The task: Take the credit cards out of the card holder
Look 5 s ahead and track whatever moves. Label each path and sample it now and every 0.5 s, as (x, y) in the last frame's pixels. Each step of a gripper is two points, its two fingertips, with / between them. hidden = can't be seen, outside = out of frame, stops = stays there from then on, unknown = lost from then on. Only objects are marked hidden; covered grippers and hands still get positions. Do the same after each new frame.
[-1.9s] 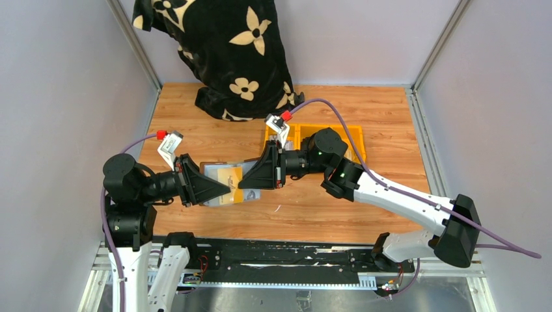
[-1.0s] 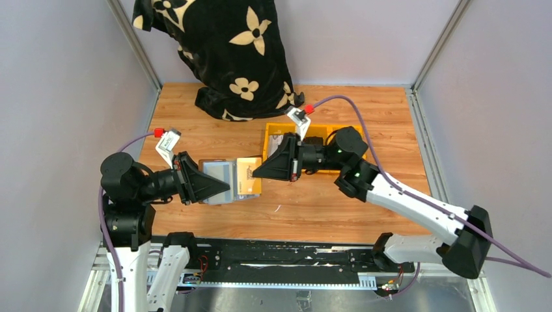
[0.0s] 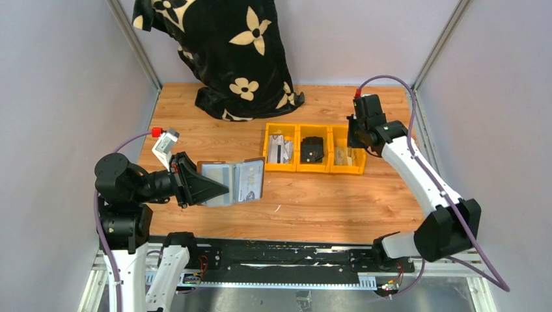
brown card holder with clear sleeves: (230, 182) (230, 183) (230, 182) (230, 182) (228, 175) (225, 166) (225, 162) (229, 168) (232, 190) (231, 205) (228, 208)
silver-white credit card: (250, 181) (250, 182) (250, 182) (250, 180) (249, 172) (247, 161) (245, 155) (245, 158) (241, 179) (237, 195) (232, 198)
robot's left gripper: (228, 186)/(228, 187) (228, 187)/(228, 188) (228, 185)/(228, 187) (228, 185)/(228, 187) (226, 171)/(226, 172) (223, 166)/(223, 167) (223, 168)/(223, 169) (221, 172)/(226, 185) (220, 178)/(230, 204) (224, 177)/(233, 199) (230, 196)/(231, 197)
robot's right gripper: (352, 142)/(352, 142) (345, 144)/(345, 144) (341, 152)/(341, 152) (344, 140)/(359, 141) (294, 141)/(299, 136) (252, 181)/(251, 170) (248, 176)/(248, 175) (254, 175)/(254, 174) (262, 198)/(262, 197) (255, 203)/(255, 202) (246, 207)/(247, 201)

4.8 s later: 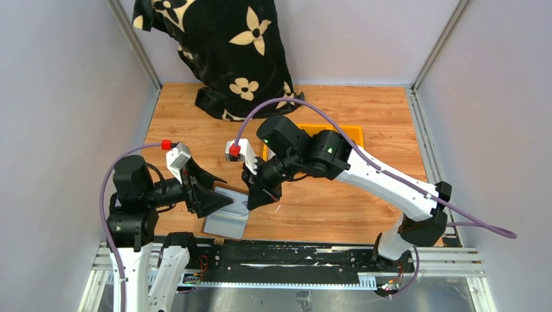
brown card holder with clear sleeves: (229, 211) (226, 205) (224, 199) (226, 203) (230, 208) (240, 212) (253, 215) (255, 212) (255, 205) (256, 201) (256, 200)
silver-white credit card: (233, 202) (231, 194) (229, 186) (229, 190) (229, 194) (234, 199) (242, 204) (243, 203) (243, 198) stops
robot's left gripper: (227, 183)/(232, 198) (229, 196)/(229, 197) (226, 185)/(226, 186) (225, 187)/(225, 187) (224, 180)/(232, 198) (226, 182)/(233, 201) (231, 187)/(240, 208) (235, 202)/(238, 210) (235, 206)/(235, 207) (239, 196)/(239, 197) (241, 191)/(242, 206)
robot's right gripper: (248, 207)/(248, 206) (249, 219)/(250, 199) (238, 198)/(242, 181) (238, 188)/(242, 175) (233, 196)/(233, 196) (242, 203)/(242, 202) (246, 205)/(247, 204) (242, 204)/(242, 203) (238, 207)/(239, 199) (253, 197)/(253, 197) (254, 202)/(254, 202)

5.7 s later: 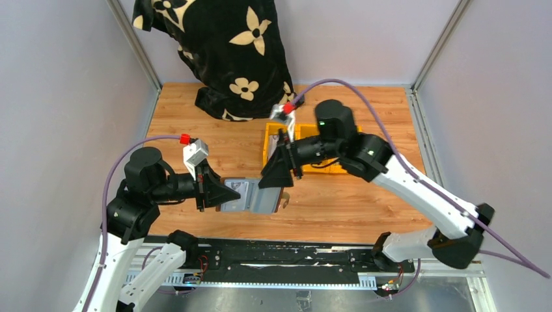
brown card holder with clear sleeves: (250, 196) (249, 184) (248, 180) (246, 178) (243, 176) (242, 177) (243, 178) (245, 181) (247, 189) (247, 198) (247, 194)
silver-white credit card: (234, 194) (234, 184) (233, 181) (232, 180) (229, 179) (228, 180) (230, 182) (231, 183) (232, 190) stops
robot's left gripper: (240, 192)/(240, 193) (238, 178)/(239, 179) (240, 179)/(240, 180) (239, 179)/(240, 179) (237, 176)/(238, 177) (234, 177)/(234, 178) (236, 179)/(237, 180) (238, 181)/(238, 182) (238, 189)/(239, 189) (237, 201)/(237, 202) (236, 190)/(237, 191)
robot's right gripper: (258, 185)/(260, 175) (254, 189)/(256, 179) (244, 194)/(246, 186) (242, 192)/(244, 185) (239, 185)/(241, 181) (236, 183)/(236, 183) (242, 184)/(242, 184) (247, 181)/(247, 181) (254, 176)/(259, 159) (262, 181)/(269, 159) (268, 172)/(273, 153)

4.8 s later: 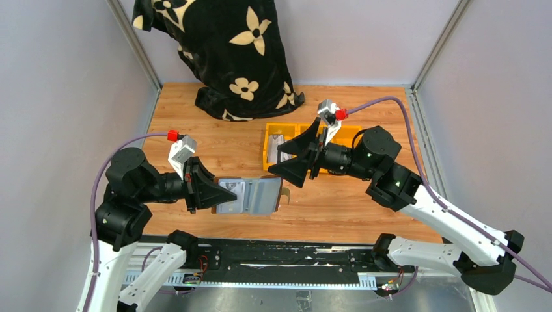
brown card holder with clear sleeves: (247, 196) (247, 190) (251, 176) (257, 163) (260, 155) (261, 151) (258, 153) (258, 157) (253, 151) stops
silver-white credit card: (230, 196) (230, 191) (234, 174) (241, 160) (245, 153) (247, 150) (246, 154) (246, 159) (244, 153) stops
robot's left gripper: (237, 193)/(237, 194) (237, 188)/(237, 189) (239, 168)/(242, 176) (237, 155)/(246, 169) (243, 158)/(246, 166) (248, 152)/(249, 154) (252, 155)/(253, 159) (251, 162)/(251, 164) (249, 155)/(249, 156) stops
robot's right gripper: (268, 168)/(276, 149) (266, 180)/(271, 163) (258, 172)/(259, 171) (270, 152)/(270, 151) (271, 151)/(271, 151) (272, 142)/(272, 141) (271, 143)/(271, 142) (274, 148)/(273, 147) (292, 127)/(294, 120) (263, 151)/(263, 145) (260, 156)/(259, 151)

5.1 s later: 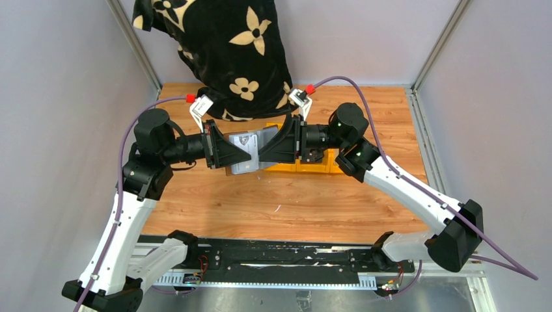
brown card holder with clear sleeves: (253, 151) (250, 149) (248, 152) (249, 151) (250, 151) (249, 150) (247, 149) (239, 156) (241, 162) stops
silver-white credit card: (245, 153) (242, 151) (244, 151) (248, 151) (252, 151) (259, 150) (290, 134) (293, 128) (278, 142) (280, 148) (280, 150)
robot's left gripper: (250, 155)/(250, 155) (248, 154)/(248, 154) (250, 154)/(251, 156) (251, 154)/(251, 155) (250, 152)/(251, 153) (250, 153)/(250, 154) (247, 153)/(248, 154) (237, 158)/(238, 160) (236, 164)/(237, 166) stops
robot's right gripper: (259, 157)/(258, 152) (251, 154)/(251, 153) (251, 156)/(251, 156) (258, 156)/(258, 156) (257, 153)/(255, 151) (261, 148)/(261, 148) (291, 137)/(291, 137) (295, 127)/(295, 127) (276, 138)/(276, 138) (277, 144)/(277, 144) (276, 135)/(288, 136)

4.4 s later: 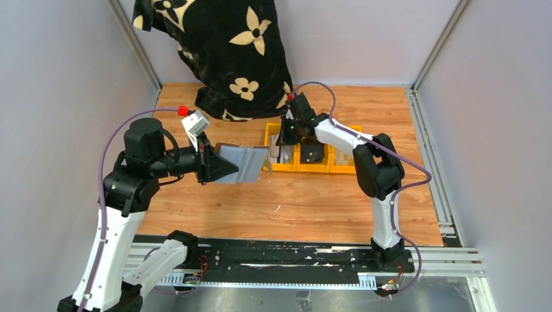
brown card holder with clear sleeves: (241, 164) (241, 165) (245, 172) (243, 175) (244, 175) (251, 175) (256, 174) (248, 173) (240, 170) (228, 163) (223, 160)
robot's left gripper: (237, 166)/(238, 167) (236, 166)/(237, 168) (239, 174)/(239, 176) (240, 178)/(240, 180) (239, 174)/(239, 176) (234, 175)/(237, 187) (235, 178)/(237, 184) (228, 161)/(236, 173) (228, 164)/(238, 190) (224, 157)/(239, 183) (219, 153)/(236, 176)
robot's right gripper: (277, 144)/(277, 144) (277, 140)/(288, 141) (275, 134)/(281, 129) (264, 172)/(260, 160) (248, 177)/(248, 174) (254, 168)/(254, 168) (255, 169)/(255, 169) (252, 173)/(252, 173) (252, 166)/(253, 165) (237, 157)/(238, 156) (230, 153)/(231, 152)

